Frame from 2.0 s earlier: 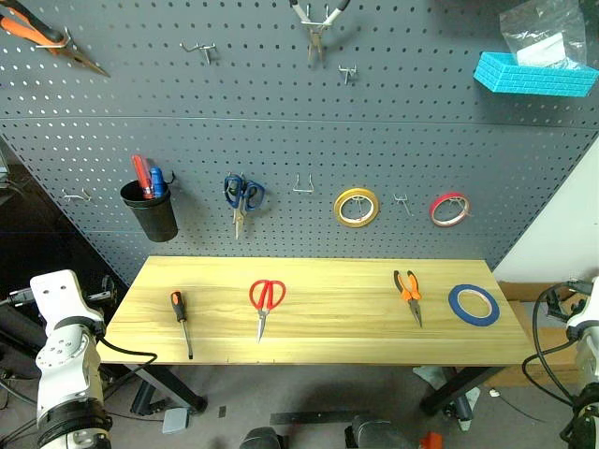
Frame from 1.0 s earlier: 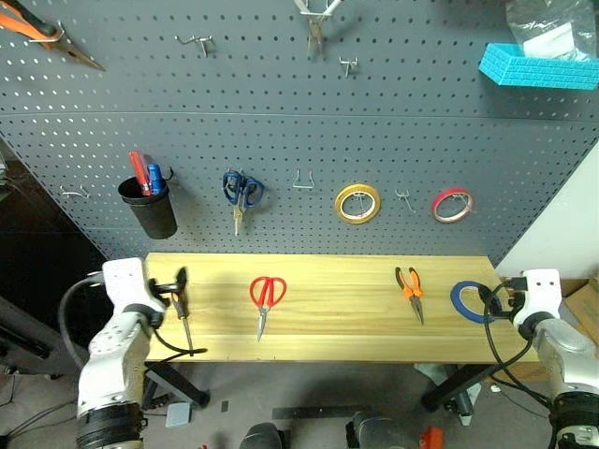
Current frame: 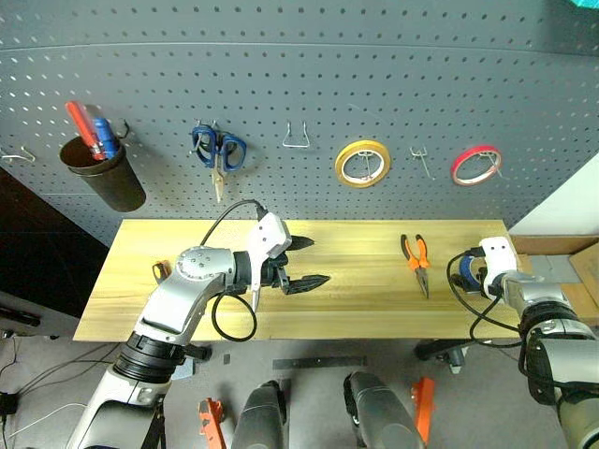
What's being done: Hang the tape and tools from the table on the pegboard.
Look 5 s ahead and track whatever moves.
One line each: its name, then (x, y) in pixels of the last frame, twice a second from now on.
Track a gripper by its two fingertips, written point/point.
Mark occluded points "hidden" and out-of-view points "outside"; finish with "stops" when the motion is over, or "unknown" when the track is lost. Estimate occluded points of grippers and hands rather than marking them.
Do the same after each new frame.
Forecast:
blue tape roll: (486, 274) (483, 274) (486, 254) (471, 200) (460, 163) (451, 162) (441, 161) (439, 159) (438, 160) (439, 166) (429, 179)
orange and black pliers: (417, 263) (422, 262) (428, 259) (424, 256) (426, 257) (426, 257) (426, 257) (419, 254) (394, 231) (330, 150) (308, 67)
red-handled scissors: (261, 277) (262, 273) (263, 269) (260, 266) (261, 265) (262, 264) (262, 264) (262, 264) (261, 265) (261, 267) (263, 273)
orange and black screwdriver: (167, 293) (167, 286) (168, 282) (163, 282) (163, 281) (163, 281) (163, 281) (163, 281) (163, 282) (168, 284) (173, 290)
left gripper: (314, 242)/(331, 278) (318, 245)/(333, 282) (325, 239)/(339, 279) (334, 230)/(348, 271) (331, 224)/(346, 265) (317, 225)/(331, 265) (304, 226)/(316, 266) (293, 228)/(307, 266) (274, 223)/(293, 258) (240, 205)/(265, 236) (227, 191)/(258, 220)
right gripper: (454, 279)/(494, 277) (464, 277)/(485, 275) (463, 263)/(475, 259) (431, 225)/(445, 216) (423, 193)/(440, 186) (419, 214)/(443, 210) (414, 234)/(446, 235) (408, 247)/(436, 248) (385, 235)/(400, 235) (319, 160)/(343, 160) (293, 80)/(319, 79)

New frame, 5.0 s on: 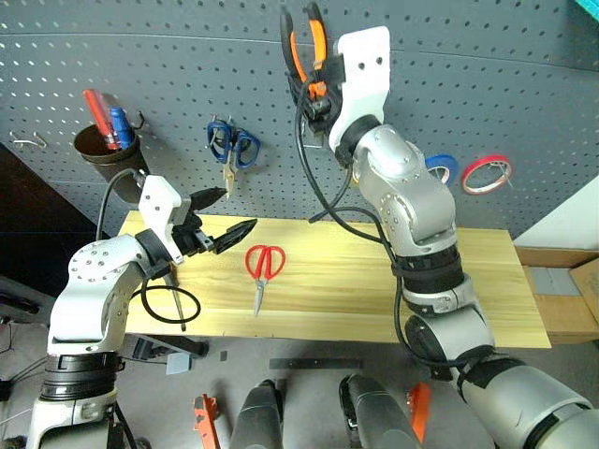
orange and black pliers: (308, 67) (293, 71) (297, 91) (314, 129) (312, 128) (312, 128) (311, 128) stops
red-handled scissors: (263, 273) (265, 275) (265, 275) (266, 275) (266, 275) (267, 275) (265, 268) (262, 251) (258, 234) (229, 169) (231, 171)
left gripper: (227, 191)/(258, 220) (240, 175)/(270, 207) (244, 171)/(275, 202) (248, 176)/(278, 205) (238, 214)/(270, 232) (235, 271)/(267, 275) (250, 278)/(275, 279) (246, 261)/(266, 263) (243, 244)/(257, 246) (218, 181)/(234, 189) (221, 185)/(234, 192)
right gripper: (293, 80)/(319, 79) (281, 84)/(303, 81) (290, 113)/(309, 109) (288, 125)/(341, 123) (289, 203)/(330, 187) (289, 262)/(315, 244) (293, 269)/(318, 246) (306, 265)/(328, 230) (319, 260)/(339, 214) (323, 245)/(343, 195) (317, 232)/(337, 182)

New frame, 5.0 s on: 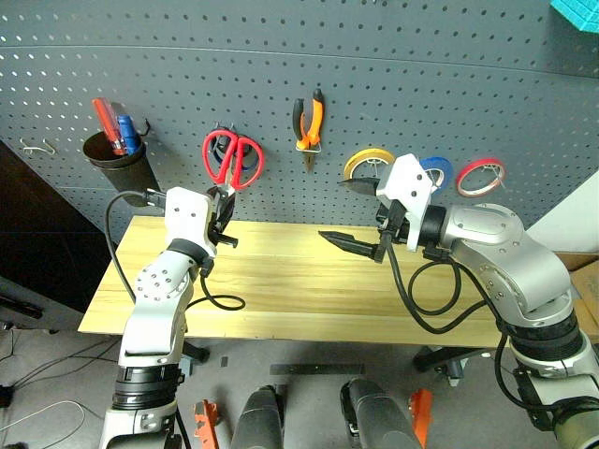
blue tape roll: (423, 181) (420, 181) (423, 175) (427, 168) (431, 164) (430, 165) (435, 168) (439, 171) (436, 170) (426, 177) (418, 187)
orange and black pliers: (307, 127) (305, 127) (304, 119) (304, 109) (304, 103) (306, 104) (311, 107) (317, 109) (315, 109) (311, 121) (308, 137)
red-handled scissors: (231, 171) (226, 168) (220, 157) (218, 150) (215, 144) (222, 145) (224, 144) (226, 143) (226, 143) (231, 153) (236, 167)
orange and black screwdriver: (174, 288) (172, 289) (170, 286) (167, 283) (157, 277) (128, 253) (88, 159) (50, 57) (73, 79) (93, 111) (116, 144)
left gripper: (221, 185)/(234, 192) (209, 193)/(245, 201) (187, 226)/(224, 230) (164, 251)/(193, 252) (146, 264)/(162, 262) (118, 239)/(130, 237) (72, 143)/(94, 140) (23, 38)/(55, 37) (49, 62)/(80, 65) (152, 120)/(189, 131) (248, 199)/(285, 215)
right gripper: (317, 232)/(337, 182) (306, 224)/(328, 172) (282, 240)/(309, 198) (256, 254)/(285, 222) (240, 260)/(270, 231) (241, 234)/(269, 195) (231, 205)/(262, 149) (224, 186)/(254, 129) (224, 172)/(256, 119) (274, 211)/(303, 165) (321, 257)/(349, 222)

